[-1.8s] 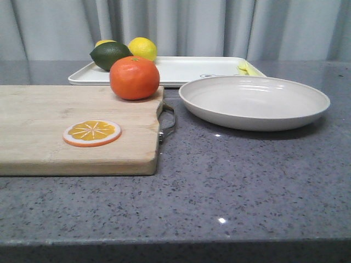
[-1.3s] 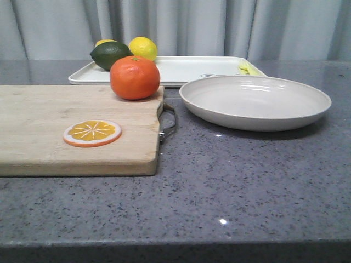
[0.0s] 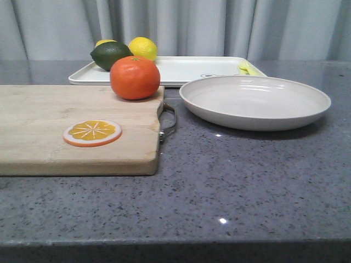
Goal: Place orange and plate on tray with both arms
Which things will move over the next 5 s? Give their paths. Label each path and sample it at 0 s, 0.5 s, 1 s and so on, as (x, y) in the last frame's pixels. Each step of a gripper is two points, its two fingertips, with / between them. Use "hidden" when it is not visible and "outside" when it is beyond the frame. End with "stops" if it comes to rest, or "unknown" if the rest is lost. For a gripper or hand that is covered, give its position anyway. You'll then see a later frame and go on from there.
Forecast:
whole orange: (135, 78) (135, 78) (135, 78) (135, 78) (135, 78) (136, 78) (131, 78) (171, 22) (240, 53) (262, 88) (260, 92)
robot's left gripper: outside outside outside (131, 44)/(160, 41) (133, 69)/(160, 70) (135, 74)/(159, 75) (131, 74)/(154, 75) (165, 16)/(190, 13) (252, 43)/(282, 44) (266, 78)/(296, 82) (263, 80)/(299, 86)

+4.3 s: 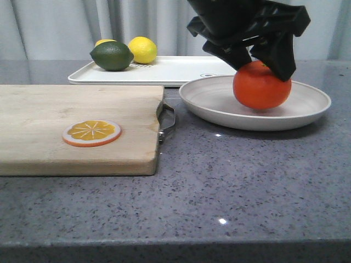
whole orange: (262, 85) (261, 92) stops
robot's left gripper: (266, 70)/(297, 74) (265, 80)/(296, 85) (260, 64)/(299, 69) outside outside outside outside stops
robot's right gripper: outside outside outside outside outside outside outside outside (310, 77)/(344, 85) (306, 89)/(339, 97) (305, 101)/(333, 108)

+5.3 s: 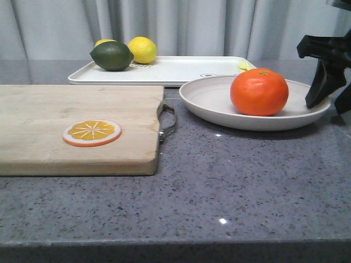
whole orange: (259, 93) (261, 93) (246, 51) (231, 8) (210, 14) (196, 36) (193, 52) (193, 53) (193, 55) (192, 58) (191, 60)
round white plate: (254, 102) (256, 104) (241, 60) (226, 16) (204, 23) (190, 45) (188, 59) (188, 60) (187, 62) (187, 64) (186, 67)
robot's right gripper: (306, 101)/(332, 107) (310, 102)/(315, 104) (304, 98)/(307, 99) (281, 15)/(284, 16) (243, 23)/(246, 24) (229, 46)/(230, 48) (225, 64)/(227, 65) (226, 64)/(227, 65) (225, 65)/(227, 66) (225, 69)/(227, 70) (220, 64)/(231, 70)

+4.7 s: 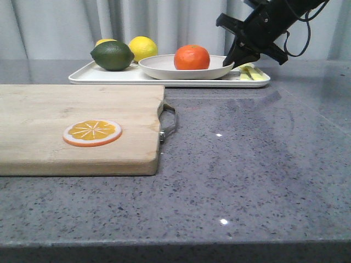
robot's right gripper: (224, 68)/(227, 70) (223, 53)/(235, 60) outside outside outside outside outside outside stops

